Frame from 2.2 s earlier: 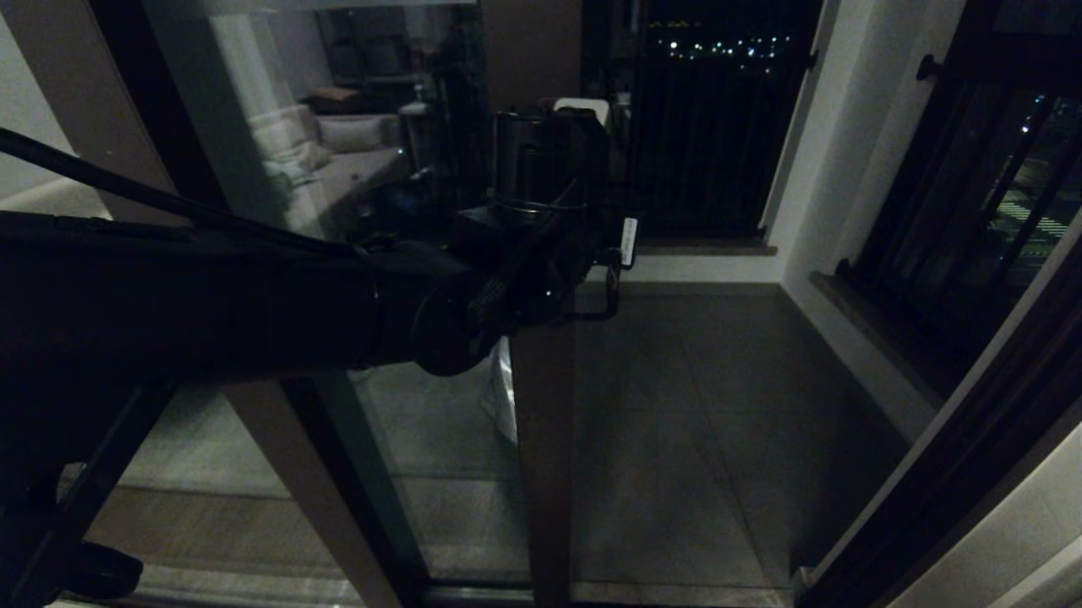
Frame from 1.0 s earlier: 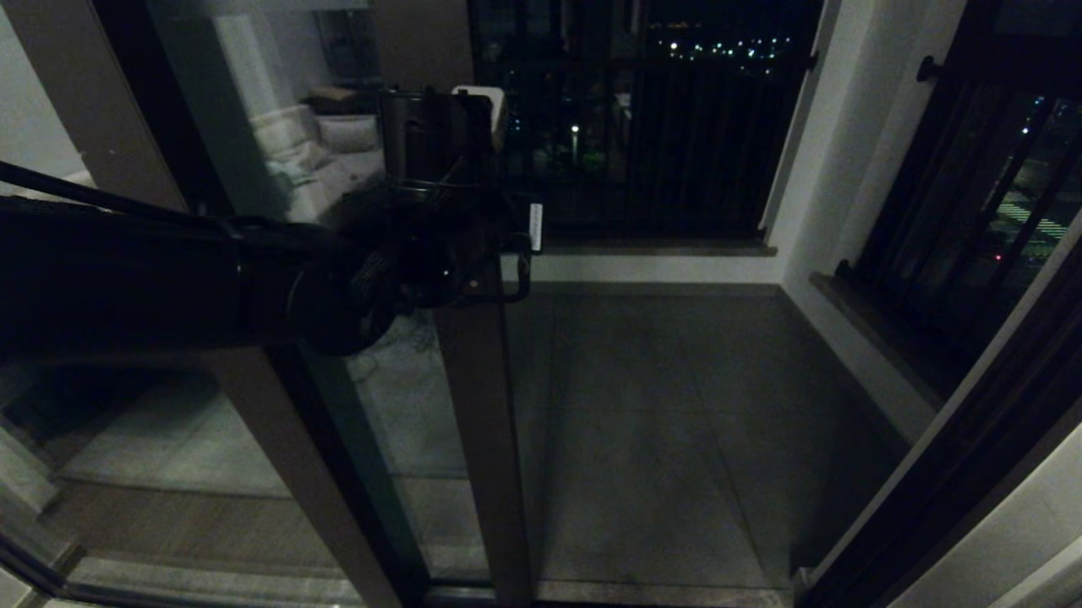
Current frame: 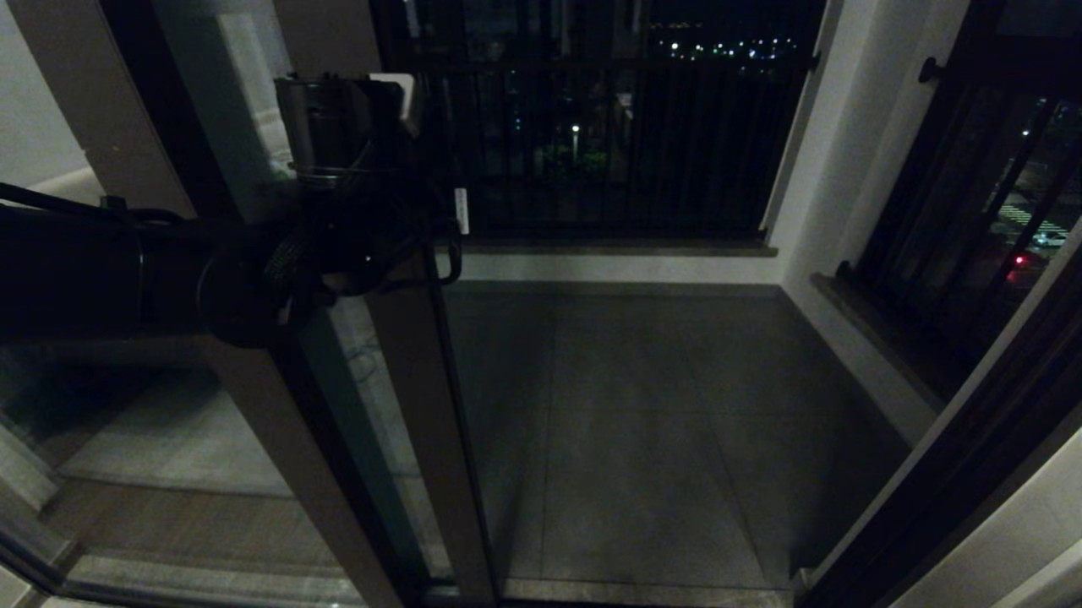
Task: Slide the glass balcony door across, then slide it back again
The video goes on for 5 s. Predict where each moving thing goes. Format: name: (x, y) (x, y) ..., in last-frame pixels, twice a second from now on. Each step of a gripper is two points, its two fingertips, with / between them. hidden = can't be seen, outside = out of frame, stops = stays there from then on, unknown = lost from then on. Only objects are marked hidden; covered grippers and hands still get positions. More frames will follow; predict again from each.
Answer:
sliding glass door: (260, 284) (251, 284) (245, 285) (237, 285) (232, 286) (226, 287) (211, 288) (202, 289) stops
robot's left gripper: (442, 172)/(445, 172) (422, 173)/(425, 173) (408, 174)/(411, 174) (399, 174)/(402, 174) (385, 177)/(387, 177) (369, 179)/(372, 179) (356, 177)/(359, 177) (354, 153)/(357, 153) (299, 180)/(303, 180) (172, 198)/(175, 198) (217, 200)/(219, 199)

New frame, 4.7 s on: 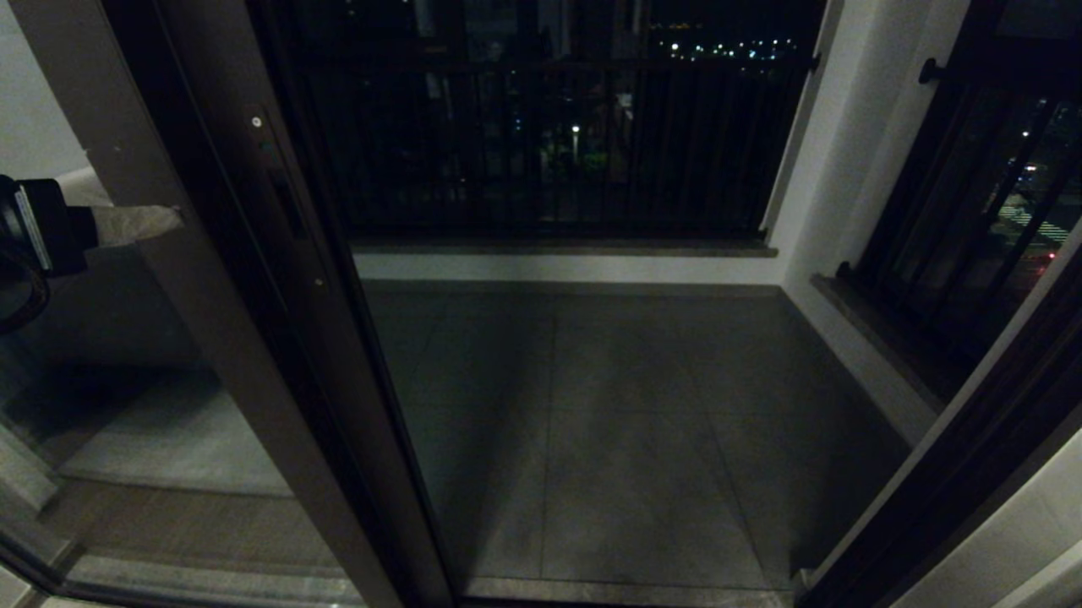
sliding glass door: (201, 289) (201, 289) (201, 289) (202, 289) (202, 289) (204, 289) (206, 289) (208, 289) (217, 287) (230, 286) (245, 285)
robot's left gripper: (181, 195)/(183, 194) (235, 203)/(237, 203) (262, 199)/(287, 198) (269, 175)/(321, 173) (280, 182)/(340, 179) (292, 180)/(353, 177) (314, 182)/(375, 180) (334, 182)/(394, 181) (347, 181)/(408, 182) (366, 183)/(427, 185) (396, 188)/(458, 192)

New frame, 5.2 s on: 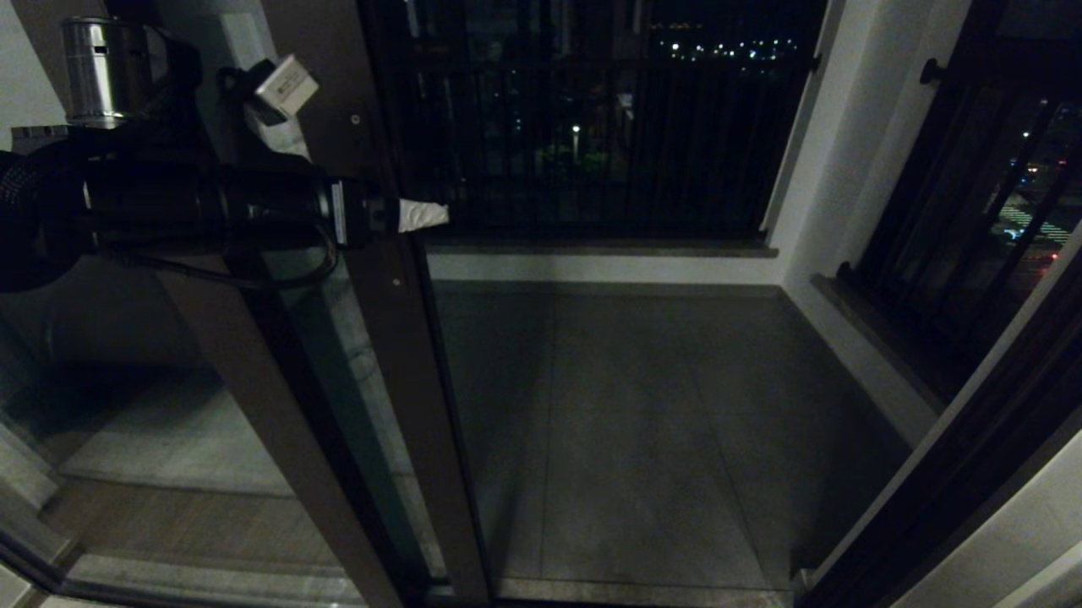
sliding glass door: (254, 284) (258, 284) (263, 284) (270, 283) (286, 282) (311, 280) (324, 279) (327, 279) (333, 279) (352, 279) (370, 279)
robot's left gripper: (401, 193)/(463, 198) (399, 193)/(462, 198) (404, 191)/(467, 196) (437, 189)/(502, 196) (464, 187)/(531, 197) (489, 196)/(559, 208) (501, 196)/(572, 209) (517, 197)/(590, 211) (540, 196)/(617, 211) (563, 191)/(644, 208) (590, 190)/(676, 208)

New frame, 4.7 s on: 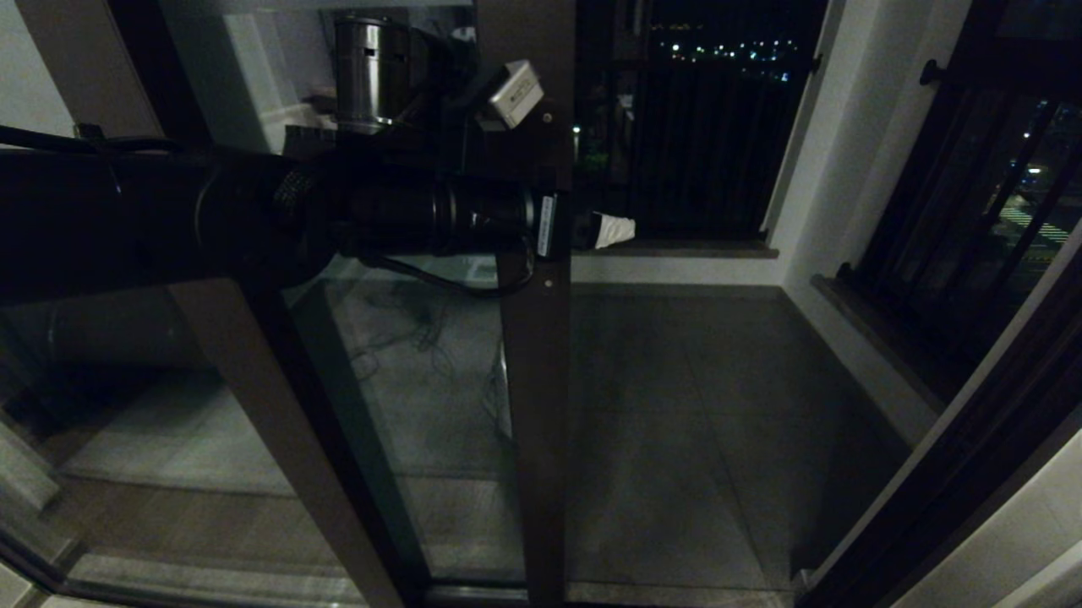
sliding glass door: (358, 279) (376, 279) (386, 279) stops
robot's left gripper: (571, 190)/(654, 207) (600, 191)/(688, 210) (622, 194)/(713, 215) (619, 203)/(713, 226) (515, 198)/(616, 217) (124, 278)/(192, 313) outside outside outside outside outside

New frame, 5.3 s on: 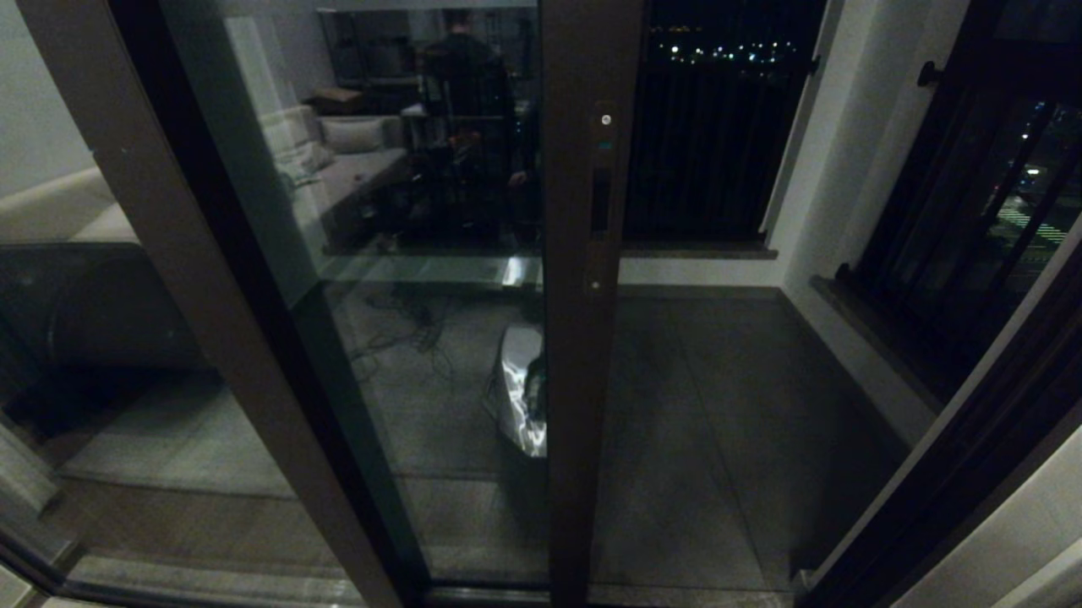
robot's right gripper: outside outside outside outside (984, 255)/(986, 256) (821, 212)/(825, 212) (702, 219)/(706, 219) (604, 196)/(608, 196) (626, 194)/(630, 193) (625, 181)/(628, 181) (612, 186)/(615, 186)

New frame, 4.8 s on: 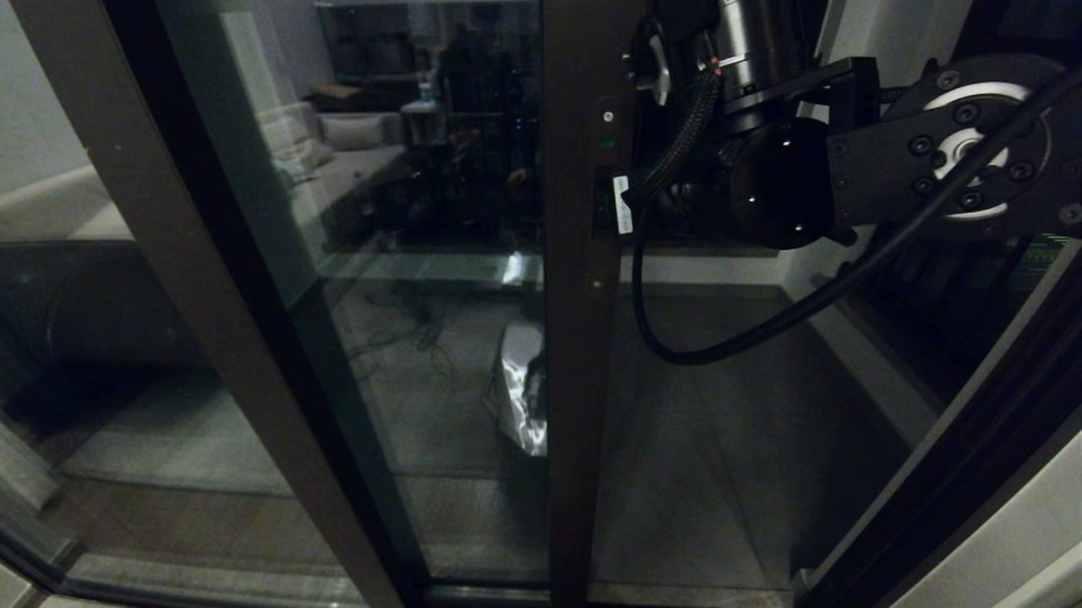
sliding glass door: (394, 279) (394, 279) (394, 279) (394, 279) (396, 279) (397, 279) (398, 279) (400, 279) (402, 279) (407, 279) (419, 279)
robot's right gripper: (616, 186)/(619, 185) (612, 189)/(615, 189) (623, 187)/(626, 187) (627, 188)/(630, 188) (639, 187)/(642, 186) (649, 185)/(652, 184) (653, 186)/(656, 185) (660, 188)/(663, 187) (667, 186)/(671, 186) (674, 187)/(677, 187) (687, 193)/(690, 193)

